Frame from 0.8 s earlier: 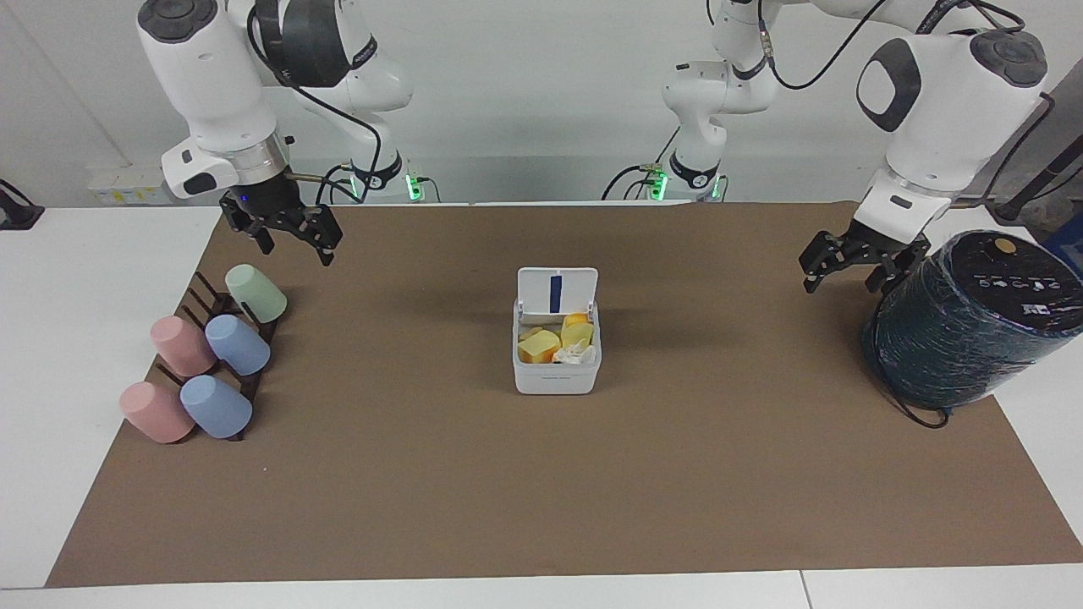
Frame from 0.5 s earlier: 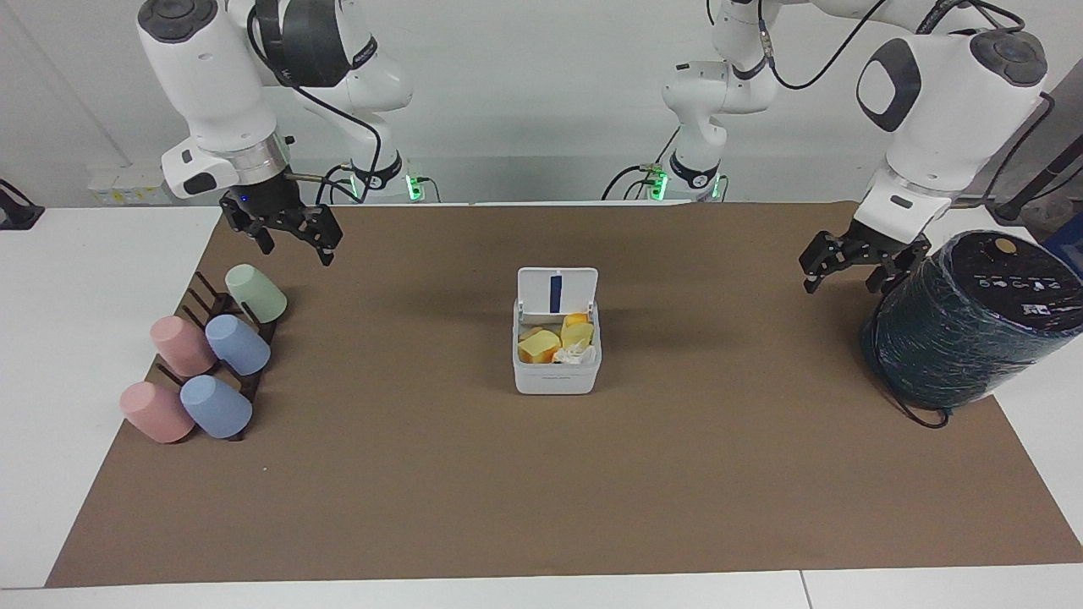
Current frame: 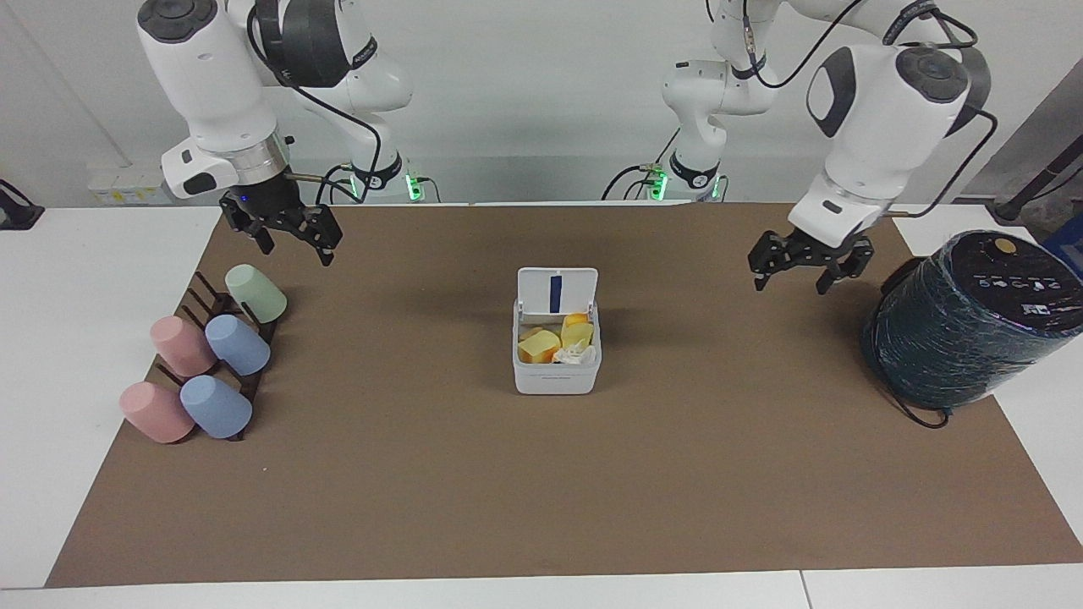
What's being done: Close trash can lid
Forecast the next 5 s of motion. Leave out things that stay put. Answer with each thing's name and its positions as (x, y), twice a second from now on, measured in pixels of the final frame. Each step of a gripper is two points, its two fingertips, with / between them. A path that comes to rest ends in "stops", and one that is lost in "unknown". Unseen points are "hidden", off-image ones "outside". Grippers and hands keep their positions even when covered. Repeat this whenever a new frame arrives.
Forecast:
white trash can lid: (557, 291) (557, 291) (557, 291) (557, 291) (557, 316) (557, 330) stops
robot's left gripper: (768, 287)/(825, 289) (659, 268)/(695, 269) (570, 254)/(581, 255) (545, 284)/(557, 285) (558, 324)/(568, 325) (552, 347)/(563, 348) (551, 346)/(563, 347) (553, 341)/(566, 341) (635, 336)/(649, 336) (748, 341)/(764, 342) (820, 308)/(851, 309)

